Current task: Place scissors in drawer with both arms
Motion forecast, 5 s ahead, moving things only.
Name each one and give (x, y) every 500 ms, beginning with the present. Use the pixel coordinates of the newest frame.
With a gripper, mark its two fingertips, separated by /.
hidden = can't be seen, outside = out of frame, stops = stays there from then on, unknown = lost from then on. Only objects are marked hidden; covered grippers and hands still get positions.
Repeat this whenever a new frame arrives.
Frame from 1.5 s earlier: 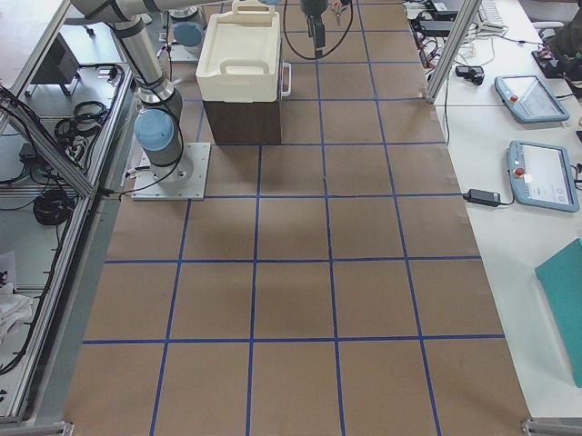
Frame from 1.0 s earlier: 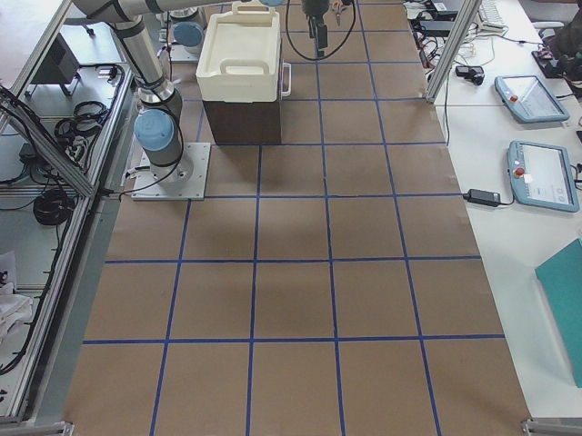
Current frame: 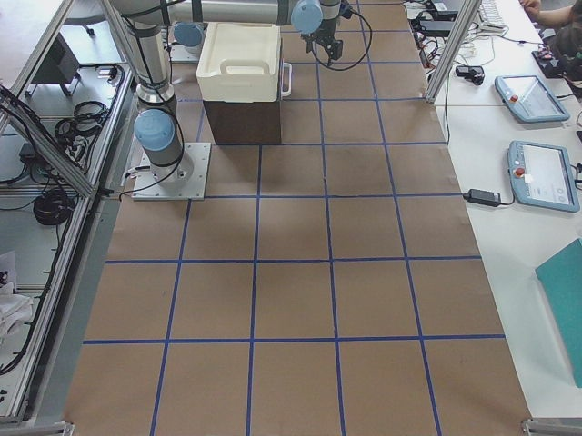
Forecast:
robot's right gripper: (309, 53)/(328, 66) (301, 66)/(321, 76) (296, 73)/(318, 81) (291, 80)/(313, 88) (290, 81)/(312, 89) (289, 80)/(310, 88) (287, 80)/(309, 88) (288, 81)/(309, 90) (289, 82)/(310, 90) (290, 84)/(311, 92) (293, 83)/(315, 90)

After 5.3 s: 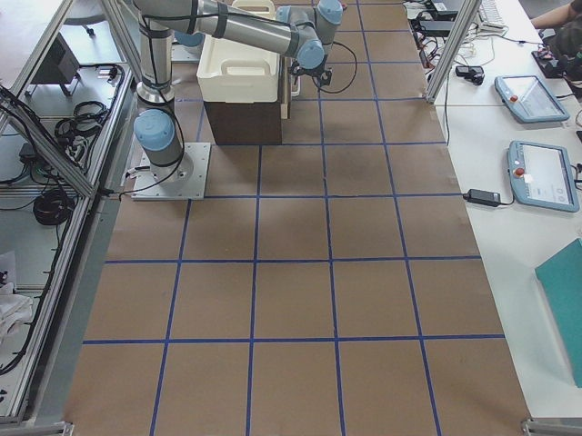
wooden drawer with white handle: (272, 84) (278, 84) (285, 84) (291, 84) (296, 84) (299, 84) stops
robot's right gripper: (296, 84)/(318, 91) (302, 84)/(324, 91) (309, 85)/(330, 91) (316, 84)/(338, 90) (322, 83)/(344, 89) (323, 85)/(345, 90) (328, 83)/(350, 88) (330, 82)/(353, 86) (332, 77)/(355, 83) (318, 76)/(340, 85) (314, 78)/(336, 87)

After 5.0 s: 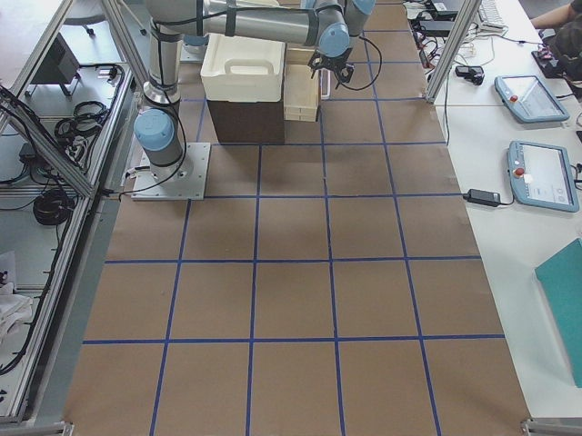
robot's left gripper: outside outside outside outside outside (343, 0)/(326, 2) (344, 6)/(327, 7) (343, 11)/(326, 11) (341, 15)/(327, 15) (341, 16)/(329, 16) (340, 16)/(333, 16)
robot's right gripper: (313, 78)/(335, 88) (329, 64)/(353, 74) (334, 43)/(345, 62) (337, 43)/(335, 62) (340, 40)/(333, 59) stops

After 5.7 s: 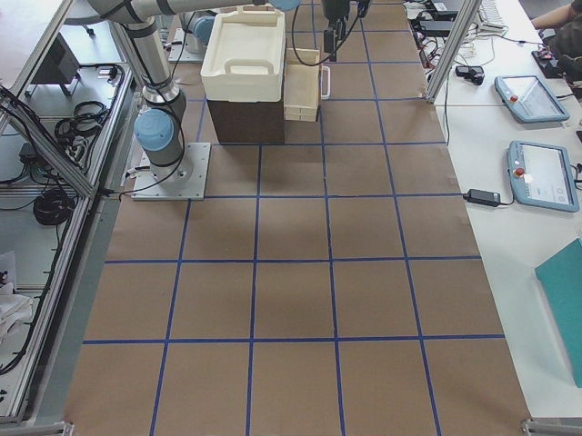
robot's left gripper: (337, 7)/(335, 7) (340, 11)/(332, 10) (343, 11)/(328, 11) (342, 13)/(327, 13) (340, 14)/(328, 14) (339, 14)/(328, 13) (338, 14)/(328, 14) (336, 15)/(330, 15) (337, 10)/(331, 10) outside outside

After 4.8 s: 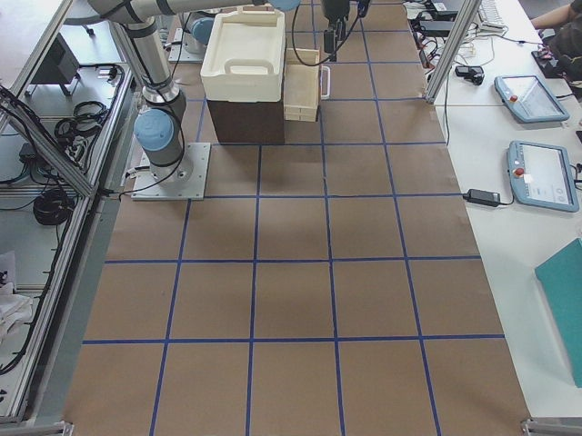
orange-handled scissors: hidden hidden hidden hidden (311, 25) (311, 37) (309, 51) (307, 59) (305, 66) (304, 73) (303, 76)
robot's left gripper: outside outside outside (326, 12)/(318, 12) (315, 27)/(307, 27) (315, 39)/(307, 38) (313, 54)/(305, 53) (311, 64)/(303, 63) (309, 67)/(301, 67) (308, 72)/(300, 71) (307, 74)/(299, 74)

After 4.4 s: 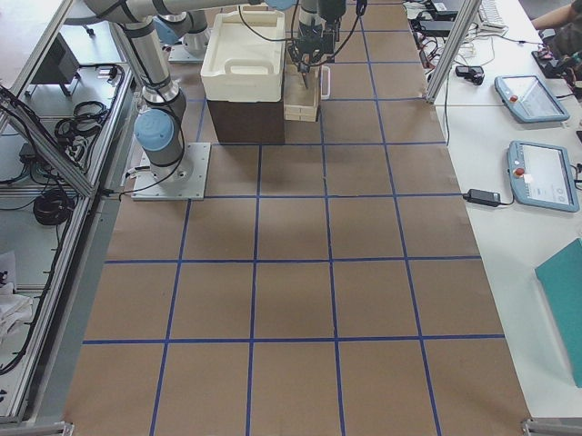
robot's left gripper: (308, 71)/(300, 70) (307, 74)/(299, 74) (311, 73)/(296, 72) (313, 69)/(293, 69) (310, 50)/(289, 50) (318, 12)/(299, 14) outside outside outside outside outside

